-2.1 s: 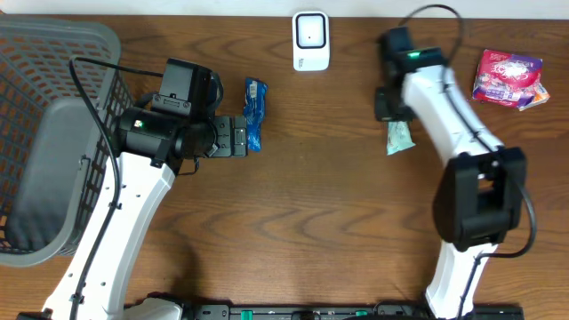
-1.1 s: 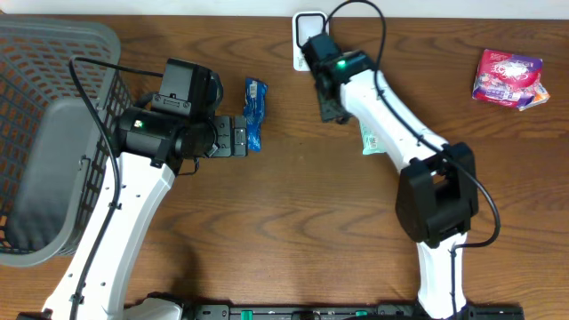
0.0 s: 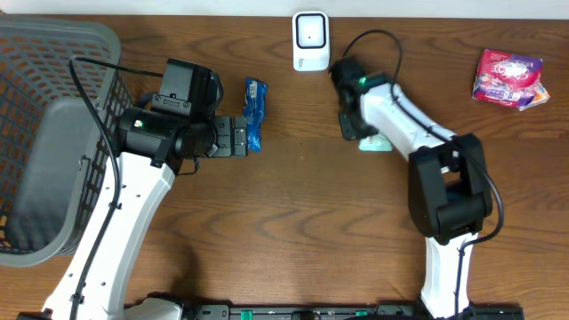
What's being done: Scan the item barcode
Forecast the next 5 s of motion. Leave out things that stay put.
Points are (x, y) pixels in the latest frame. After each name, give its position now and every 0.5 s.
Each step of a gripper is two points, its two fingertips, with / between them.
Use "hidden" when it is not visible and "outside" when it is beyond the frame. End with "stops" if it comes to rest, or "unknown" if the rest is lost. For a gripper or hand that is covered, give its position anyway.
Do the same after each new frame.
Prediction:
mint green packet: (374, 128) (350, 112) (361, 126) (367, 134) (365, 134) (355, 119) (335, 52) (318, 24) stops
robot's right gripper: (365, 130)/(365, 130) (350, 114)/(351, 114) (396, 136)/(404, 148) (375, 112)/(400, 124) (366, 127)/(386, 137) (356, 132)/(356, 132) (336, 48)/(337, 48) (322, 19)/(322, 19) (322, 25)/(323, 25) (319, 22)/(319, 22) (318, 17)/(318, 17)

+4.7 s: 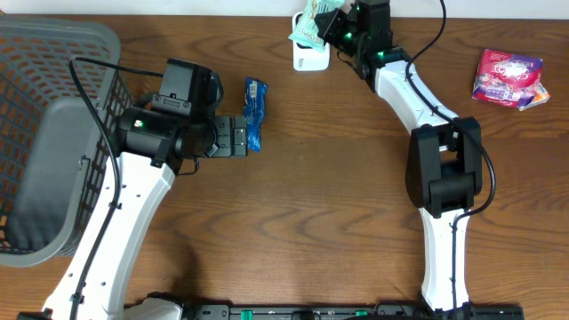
mint green packet: (315, 22) (315, 21) (382, 46) (450, 71) (512, 97) (537, 122) (539, 131) hidden (539, 131) stops
blue Oreo pack: (255, 114) (255, 114) (255, 114) (255, 114) (255, 114) (255, 114) (255, 114) (255, 114) (255, 114) (253, 116) (272, 123)
robot's right gripper: (318, 19)/(319, 19) (320, 18)/(320, 18) (326, 19)/(326, 19) (396, 29)/(397, 29) (540, 93)/(540, 94) (536, 97)/(554, 113) (488, 53)/(510, 82) (337, 57)/(359, 64) (258, 102)/(279, 106) (233, 135)/(255, 136) (266, 143)/(266, 143)

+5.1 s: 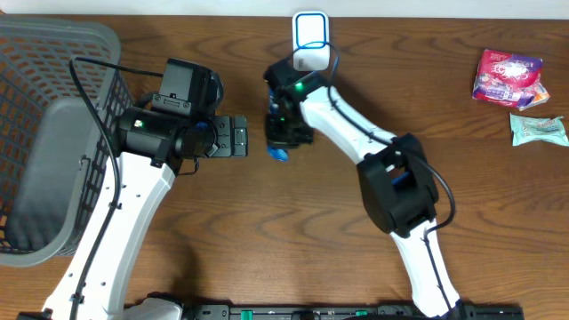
blue Oreo pack: (276, 124) (307, 130) (307, 138) (312, 141) (323, 151) (323, 162) (315, 139) (312, 132) (311, 132) (310, 125) (308, 108)
robot's right gripper: (280, 149)/(280, 149) (308, 149)/(309, 149) (326, 135)/(327, 135) (300, 160)/(301, 160) (332, 140)/(333, 140) (323, 145)/(331, 157) (369, 130)/(388, 152) (329, 104)/(360, 115) (305, 125)/(336, 132) (308, 137)/(308, 137) (301, 115)/(301, 115)

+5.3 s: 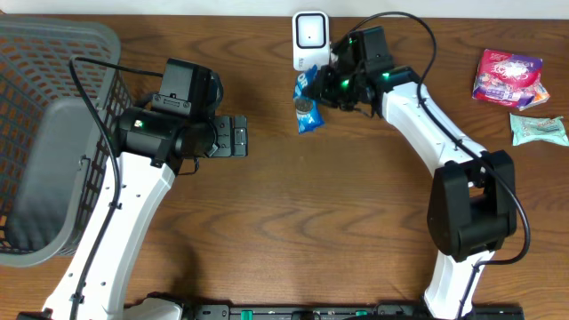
blue Oreo pack: (308, 100) (306, 33) (313, 28) (394, 58) (486, 87) (503, 116) stops
robot's right gripper: (305, 94)/(305, 94) (314, 20)/(314, 20) (314, 14)/(314, 14) (355, 19)/(355, 19) (499, 65)/(499, 65) (518, 88)/(528, 96) (523, 86)/(558, 117) (492, 125)/(531, 162) (436, 194)/(476, 225) (433, 199)/(472, 231) (399, 180)/(438, 190)

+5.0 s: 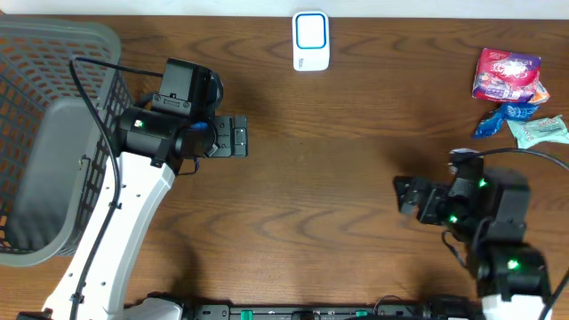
robot's left gripper: (194, 137)/(241, 139) (194, 137)/(241, 139) (194, 137)/(241, 139) (194, 137)/(241, 139) (194, 137)/(241, 139) (194, 137)/(241, 139) (194, 137)/(241, 139) (194, 137)/(241, 139) (191, 163)/(236, 166) (197, 186)/(239, 196) (195, 189)/(237, 201)
robot's right gripper: (395, 179)/(435, 186) (386, 175)/(428, 165) (395, 181)/(439, 173) (403, 183)/(448, 180) (403, 184)/(452, 179) stops

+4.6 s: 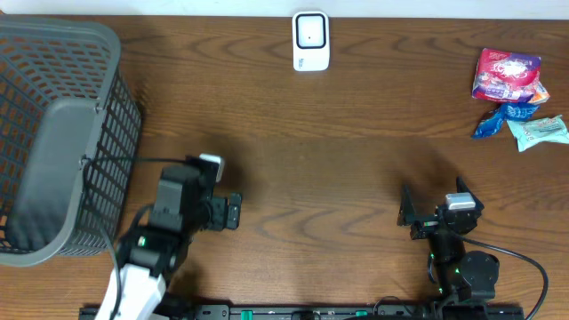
robot's left gripper: (197, 187)/(238, 197) (195, 188)/(237, 200) (178, 187)/(222, 195) (159, 180)/(205, 183) (155, 180)/(202, 183) (147, 182)/(194, 181) stops

